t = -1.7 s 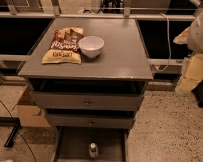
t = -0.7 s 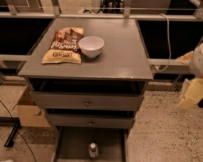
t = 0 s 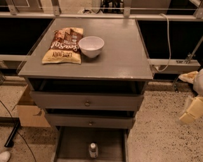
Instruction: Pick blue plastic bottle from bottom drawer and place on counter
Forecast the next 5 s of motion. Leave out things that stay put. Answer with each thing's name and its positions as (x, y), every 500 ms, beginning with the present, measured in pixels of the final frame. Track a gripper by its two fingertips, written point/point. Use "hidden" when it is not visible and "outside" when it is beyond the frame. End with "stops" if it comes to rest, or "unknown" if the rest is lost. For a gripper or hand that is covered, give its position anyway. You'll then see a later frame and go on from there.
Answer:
robot gripper: (179, 77)/(179, 122) (179, 79)/(180, 125) (179, 81)/(181, 128) (178, 85)/(179, 133) (173, 95)/(174, 141) (170, 102)/(169, 147) (168, 105)/(167, 149) (171, 108)/(168, 152) (177, 114)/(174, 156) (178, 117)/(174, 159) (174, 121)/(170, 161)

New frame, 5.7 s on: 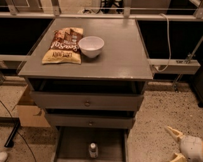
robot gripper: (165, 127)/(164, 161) (159, 129)/(159, 161) (158, 131)/(159, 161) (154, 132)/(154, 161) (151, 135)/(152, 161) (149, 133)/(149, 161) (146, 132)/(141, 161) (143, 132)/(139, 161) (141, 133)/(137, 161) (136, 133)/(133, 161) (135, 134)/(133, 161)

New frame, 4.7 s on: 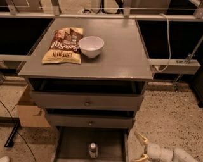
robot gripper: (135, 133)/(132, 161) (134, 134)/(132, 161) (132, 136)/(129, 161) (128, 135)/(124, 161) (124, 134)/(119, 161) (121, 133)/(115, 161) (118, 133)/(112, 161) (116, 134)/(109, 161) (111, 134)/(103, 161) (109, 134)/(101, 161) (105, 136)/(98, 161)

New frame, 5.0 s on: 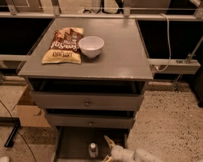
robot gripper: (105, 136)/(98, 161) (104, 136)/(97, 161) (101, 134)/(93, 161) (99, 135)/(91, 161) (97, 136)/(89, 161) (94, 138)/(87, 159) (90, 143)/(87, 153) (89, 143)/(87, 152) (89, 143)/(86, 152) (88, 142)/(85, 151) (88, 139)/(85, 148)

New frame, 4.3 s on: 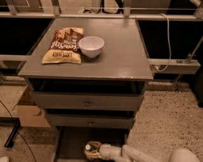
clear plastic bottle with blue label: (90, 152) (90, 149) (91, 147) (93, 144) (100, 141) (102, 142) (106, 144) (109, 144) (109, 142) (107, 138) (107, 135)
robot gripper: (88, 143)/(85, 152) (88, 140)/(85, 149) (89, 137)/(86, 146) (92, 134)/(89, 143) (99, 131)/(96, 141) (101, 131)/(97, 141) (105, 133)/(100, 142) (108, 133)/(103, 144) (107, 131)/(103, 142) (105, 126)/(101, 137) (105, 123)/(100, 134)

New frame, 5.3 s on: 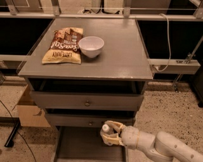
clear plastic bottle with blue label: (108, 135) (113, 126) (115, 123) (115, 120) (117, 115) (119, 112) (121, 107) (125, 101) (131, 91) (132, 86) (132, 83)
robot gripper: (105, 122)/(101, 134) (111, 113)/(108, 126) (113, 110)/(110, 123) (113, 107)/(110, 121) (114, 101)/(112, 116) (116, 97)/(113, 112) (118, 92)/(115, 107) (124, 86)/(120, 101) (131, 74)/(127, 92) (133, 68)/(129, 84) (134, 64)/(130, 79)

